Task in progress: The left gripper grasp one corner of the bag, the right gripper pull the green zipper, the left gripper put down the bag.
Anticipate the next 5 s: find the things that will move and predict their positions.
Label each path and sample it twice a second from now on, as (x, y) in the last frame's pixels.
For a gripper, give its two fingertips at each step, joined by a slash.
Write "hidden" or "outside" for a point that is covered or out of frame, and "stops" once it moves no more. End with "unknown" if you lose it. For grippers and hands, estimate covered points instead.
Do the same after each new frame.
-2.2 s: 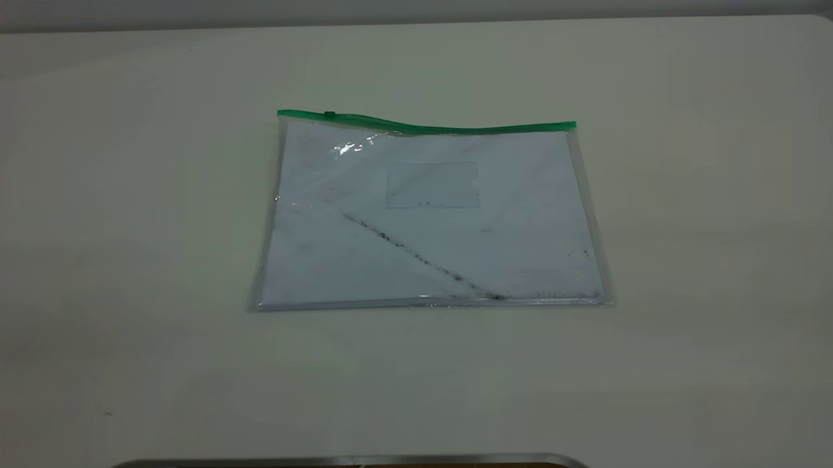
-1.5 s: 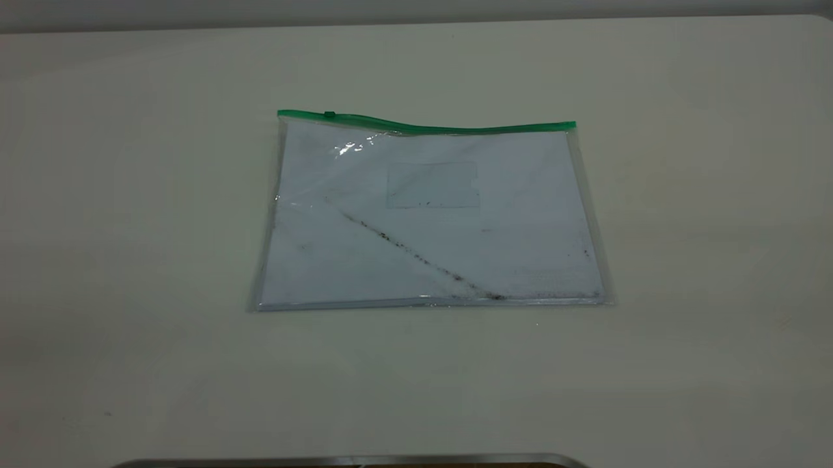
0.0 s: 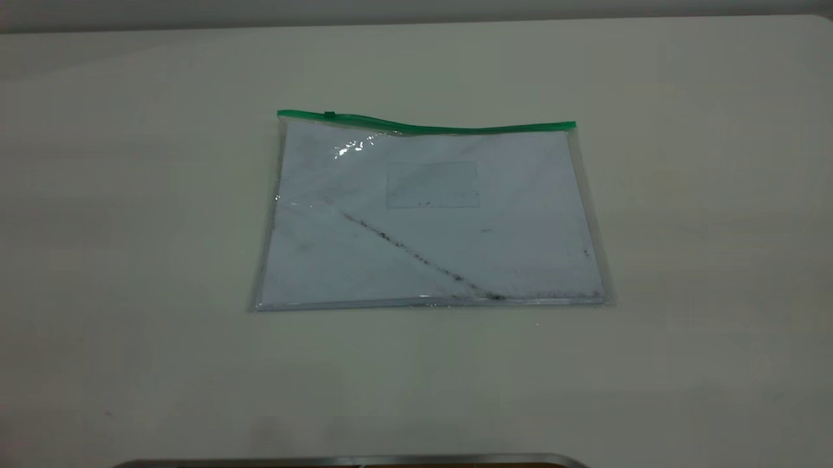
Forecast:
clear document bag with green zipper: (431, 213) (431, 213) (431, 213) (431, 213) (431, 213) (431, 213) (429, 209) (416, 198) (413, 191) (461, 217) (494, 243)
green zipper slider: (329, 114) (329, 114) (329, 114) (329, 114) (329, 114) (329, 114) (335, 101) (346, 70) (378, 36) (444, 57) (492, 75)
robot's left gripper: outside outside (46, 51)/(104, 44) (195, 80)/(230, 74) (241, 128)/(269, 125) (285, 148)/(311, 148) (306, 137)/(320, 137) (326, 92)/(326, 94) (339, 42)/(338, 45) (413, 69)/(411, 72) (465, 86)/(462, 90)
robot's right gripper: outside outside outside outside outside outside outside outside outside (556, 65)/(595, 47) (515, 69)/(551, 49)

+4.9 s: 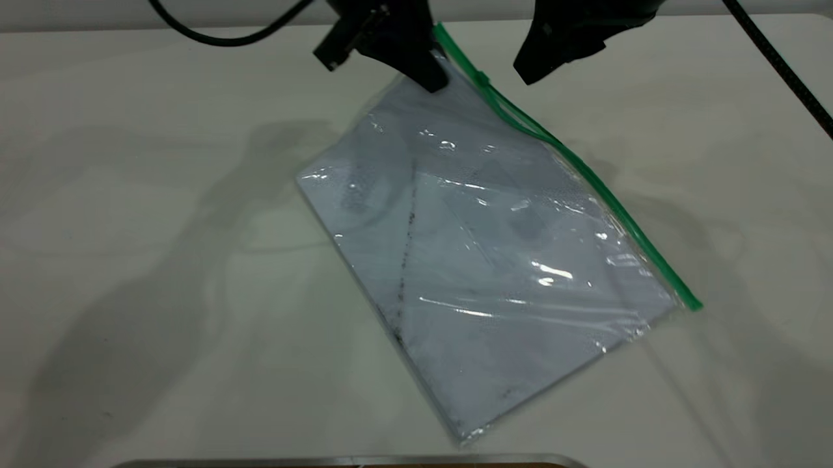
clear document bag with green zipper: (487, 243) (516, 244) (523, 243) (524, 244) (525, 244) (520, 238) (501, 227) (466, 230) (458, 231) (447, 240) (431, 254)
green zipper slider: (483, 78) (520, 64) (528, 57) (528, 66) (532, 73) (546, 87) (580, 121) (619, 163) (656, 176) (643, 193) (620, 218)
robot's left gripper: (451, 86)/(448, 90) (493, 69)/(491, 73) (500, 64)/(498, 68) (500, 66)/(498, 70) (500, 67)/(498, 71) (495, 64)/(493, 68) (446, 43)/(445, 46) (364, 86)/(362, 88) (345, 95)/(343, 98) (357, 80)/(353, 93) outside/(338, 24)
robot's right gripper: (522, 74)/(559, 54) (491, 62)/(525, 44) (493, 56)/(525, 38) (503, 66)/(516, 59) (511, 67)/(514, 65) (534, 86)/(536, 85) (568, 126)/(570, 125) (607, 177)/(609, 176) (646, 191)/(648, 189) (627, 166)/(647, 150) (601, 94)/(641, 65)

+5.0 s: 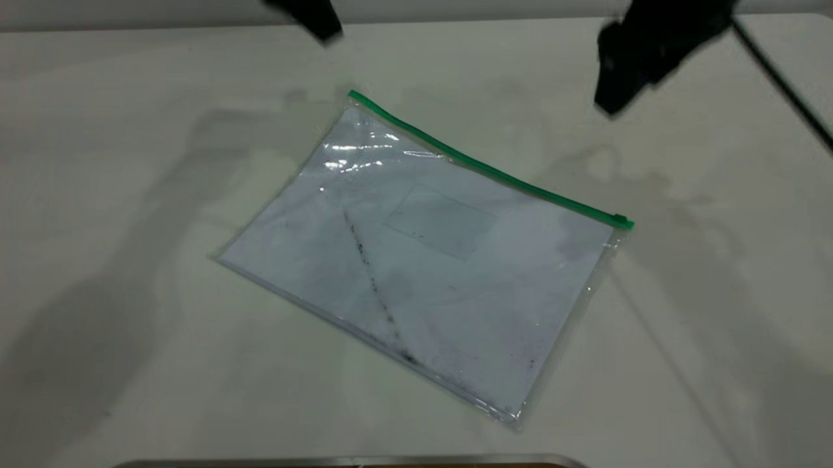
robot's left gripper: (332, 12)/(342, 41) outside outside outside outside outside outside outside outside outside outside
robot's right gripper: (602, 112)/(640, 83) outside outside outside outside outside outside outside outside outside outside

